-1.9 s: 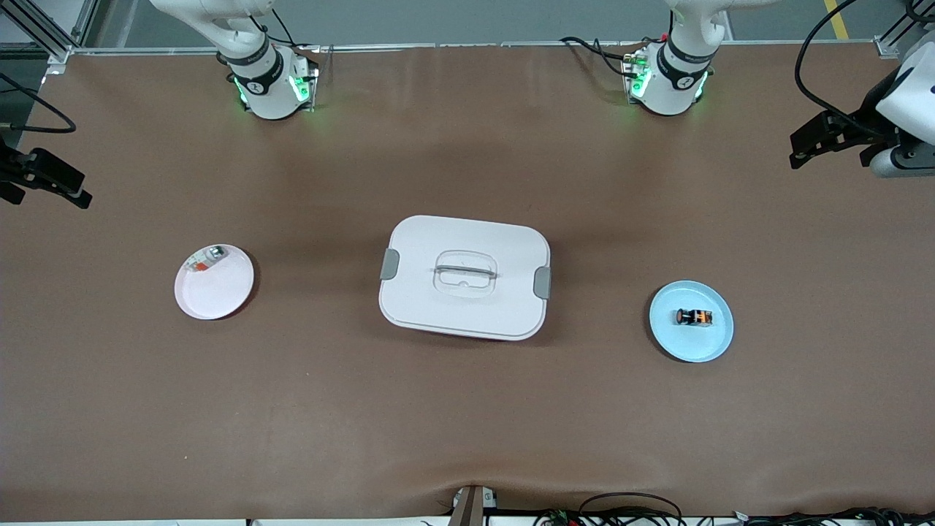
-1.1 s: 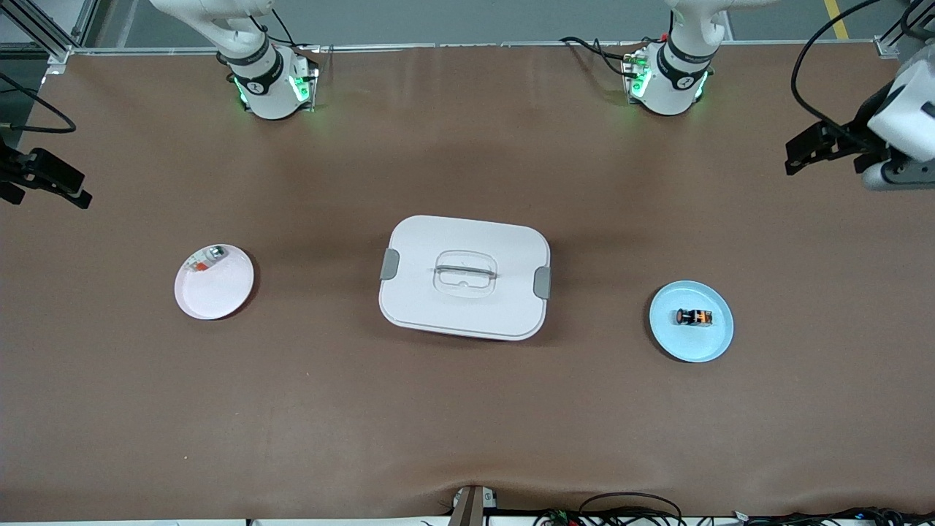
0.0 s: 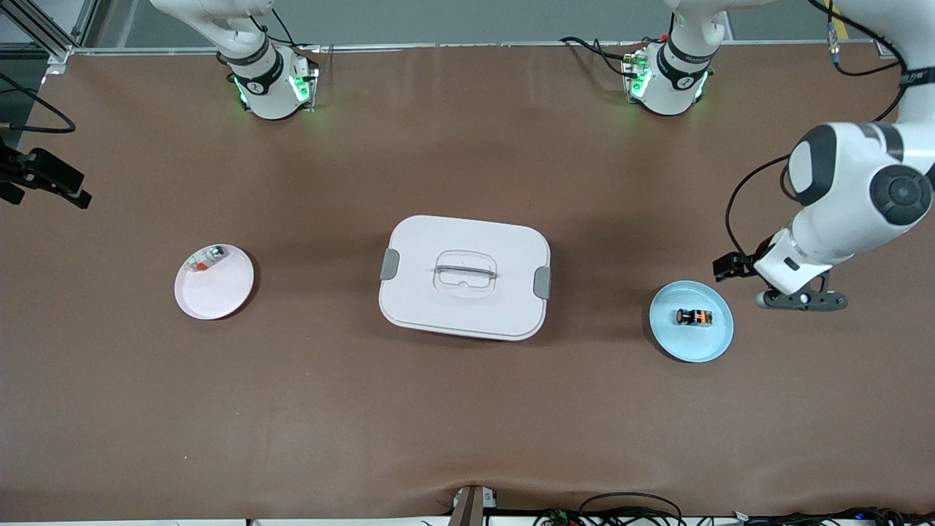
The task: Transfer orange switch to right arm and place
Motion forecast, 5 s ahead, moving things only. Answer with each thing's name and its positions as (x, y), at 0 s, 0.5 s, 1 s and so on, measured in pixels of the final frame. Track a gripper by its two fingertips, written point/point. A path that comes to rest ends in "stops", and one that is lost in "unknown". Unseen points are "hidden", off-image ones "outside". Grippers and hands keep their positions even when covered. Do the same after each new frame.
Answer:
orange and black switch: (694, 317) (694, 317) (694, 317) (695, 317) (698, 318) (691, 298) (650, 265) (592, 229) (529, 200) (480, 186) (461, 183)
robot's left gripper: (720, 279)/(766, 281) (697, 306)/(738, 312) (683, 315)/(721, 320) (681, 316)/(712, 320) (686, 322)/(715, 326) (681, 304)/(714, 307) (637, 268)/(671, 266) (575, 236)/(607, 228) (509, 204)/(537, 186) (459, 193)/(485, 171) (438, 195)/(461, 170)
robot's right gripper: (24, 199)/(86, 203) (20, 198)/(83, 203) (19, 198)/(83, 203) (19, 198)/(83, 203) (20, 198)/(84, 203) (61, 191)/(125, 192) (171, 182)/(225, 183) (266, 173)/(310, 172) (340, 167)/(377, 167) (405, 172)/(435, 175) (421, 171)/(450, 178)

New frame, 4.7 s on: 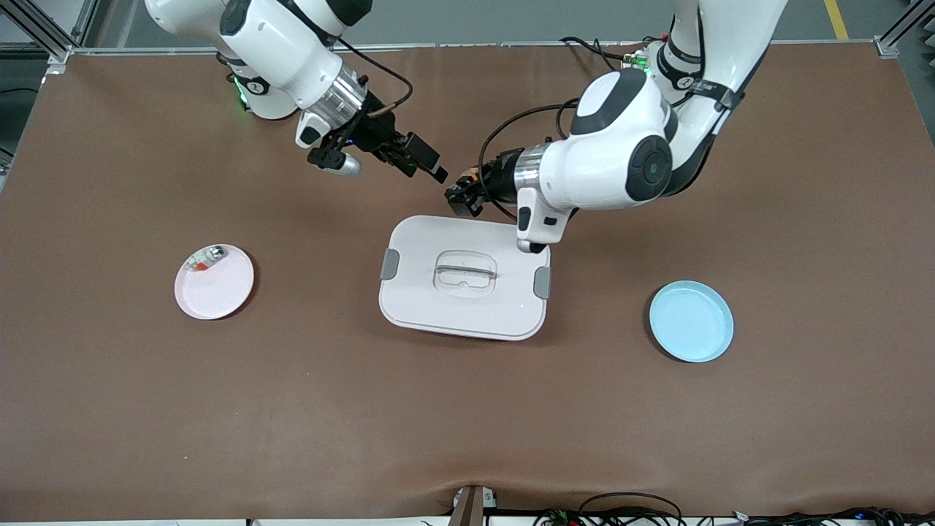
orange and black switch: (465, 184) (460, 182) (455, 180) (450, 178) (448, 176) (447, 175) (445, 177) (434, 181) (364, 200) (296, 226) (237, 251)
robot's left gripper: (448, 196)/(473, 172) (436, 195)/(460, 170) (433, 191)/(457, 167) (432, 192)/(456, 167) (433, 193)/(456, 169) (432, 192)/(455, 167) (430, 198)/(461, 165) (451, 226)/(483, 193) (525, 279)/(553, 242) (628, 301)/(663, 268) (729, 295)/(771, 266)
robot's right gripper: (415, 174)/(444, 179) (423, 170)/(451, 177) (427, 177)/(456, 185) (435, 177)/(464, 185) (444, 180)/(465, 186) (450, 183)/(464, 186) (451, 183)/(464, 186) (445, 176)/(459, 179) (365, 194)/(385, 190) (275, 228)/(295, 217) (208, 257)/(223, 241)

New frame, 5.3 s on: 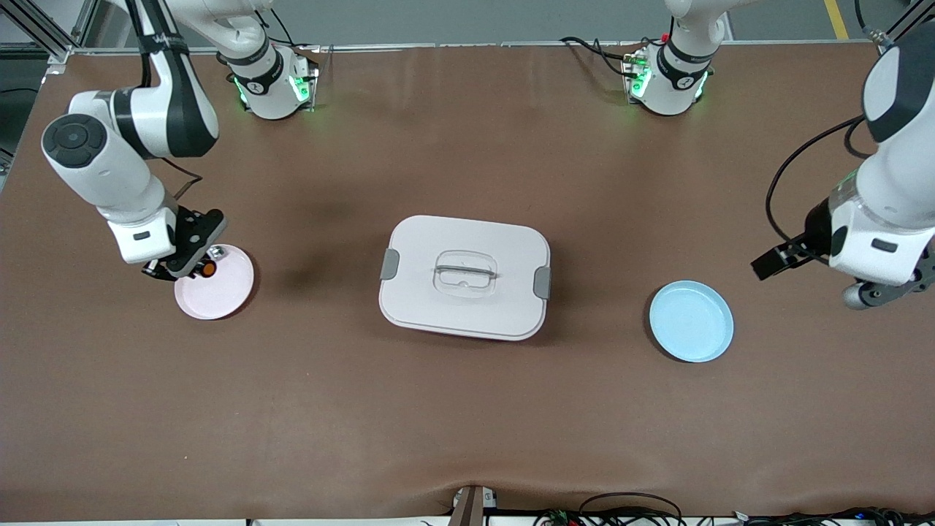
orange and black switch: (202, 266) (191, 278) (206, 283) (213, 281) (219, 281) stops
robot's left gripper: (761, 274)/(813, 250) (786, 239)/(846, 223) (789, 192)/(851, 184) (774, 177)/(836, 171) stops
robot's right gripper: (190, 275)/(203, 259) (179, 288)/(190, 272) (196, 293)/(205, 277) (204, 289)/(212, 274) (212, 287)/(220, 272) (211, 289)/(220, 271) (202, 297)/(220, 264) (181, 288)/(200, 252) (176, 278)/(205, 247) (165, 275)/(206, 259) (150, 274)/(194, 267)

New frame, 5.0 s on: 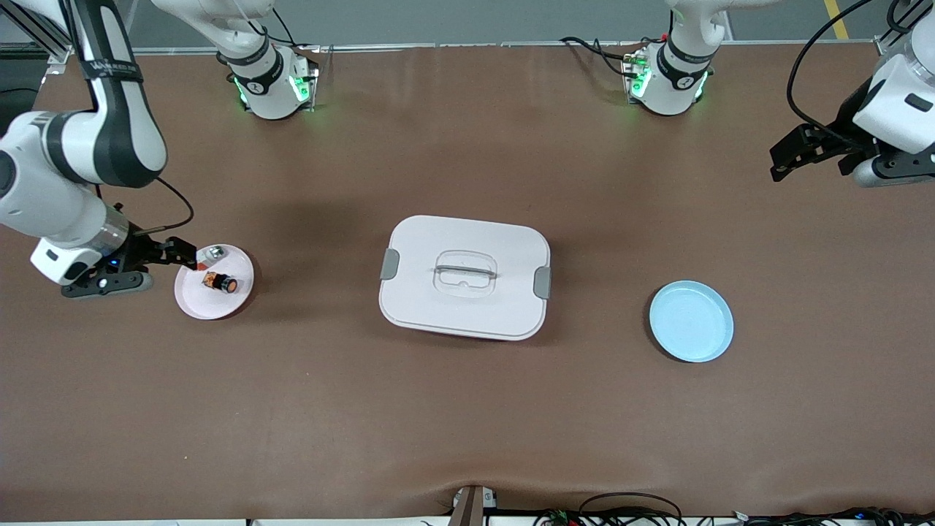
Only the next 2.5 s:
robot's right gripper: (147, 273)/(192, 266) (116, 274)/(165, 267) (83, 251)/(136, 247) (57, 209)/(114, 211) (35, 168)/(95, 170) (44, 161)/(103, 163)

